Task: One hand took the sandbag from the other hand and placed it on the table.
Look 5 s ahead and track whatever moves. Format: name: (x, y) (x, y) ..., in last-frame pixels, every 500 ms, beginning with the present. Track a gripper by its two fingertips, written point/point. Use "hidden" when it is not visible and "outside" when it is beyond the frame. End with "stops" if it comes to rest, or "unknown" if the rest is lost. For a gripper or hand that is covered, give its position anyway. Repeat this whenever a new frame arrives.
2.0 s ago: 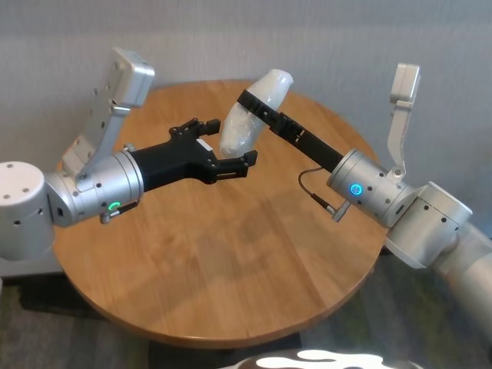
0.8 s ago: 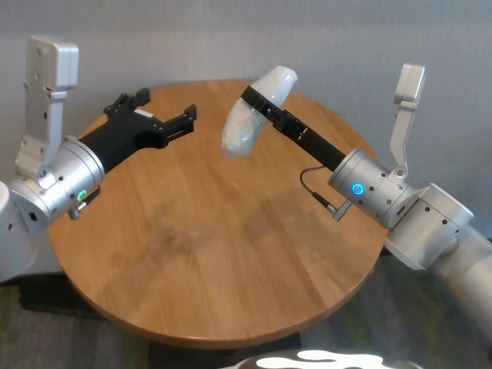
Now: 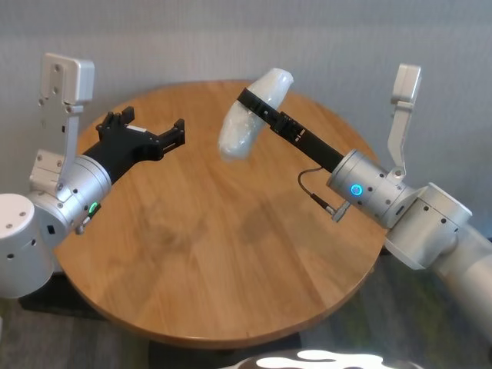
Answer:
white plastic-wrapped sandbag: (254, 114) (250, 120) (271, 132) (289, 143) (302, 160) (313, 177) (322, 187) (324, 191) (322, 192) (318, 190) (314, 187)
right gripper: (241, 95)/(251, 98) (236, 103)/(248, 103) (256, 117)/(268, 115) (273, 130)/(284, 128) (285, 149)/(296, 146) (296, 166)/(306, 164) (304, 178)/(314, 175) (307, 181)/(317, 178) (306, 181)/(317, 178) (304, 180)/(320, 178) (301, 180)/(324, 178)

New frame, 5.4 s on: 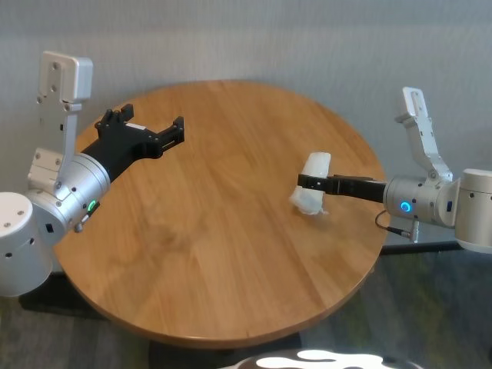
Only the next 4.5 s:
right gripper: (300, 180)/(327, 178) (295, 182)/(324, 178) (278, 175)/(313, 164) (247, 159)/(286, 141) (223, 139)/(264, 118) (211, 127)/(253, 104) (202, 117)/(243, 94) stops

